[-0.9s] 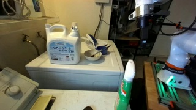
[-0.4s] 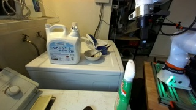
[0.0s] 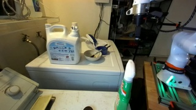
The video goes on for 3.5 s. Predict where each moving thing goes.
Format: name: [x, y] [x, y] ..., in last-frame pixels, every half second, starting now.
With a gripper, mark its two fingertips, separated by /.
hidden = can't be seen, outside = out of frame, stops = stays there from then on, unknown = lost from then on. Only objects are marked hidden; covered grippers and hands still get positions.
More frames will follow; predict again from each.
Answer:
black utensil: [104, 49] [104, 49] [104, 49] [104, 49] [104, 49] [104, 49] [103, 47] [102, 40]
gripper: [136, 40]/[136, 43] [124, 32]/[125, 36] [115, 37]/[118, 41] [111, 41]/[114, 45] [109, 45]/[111, 48] [108, 45]/[109, 47] [108, 45]/[109, 46] [108, 34]/[109, 35]

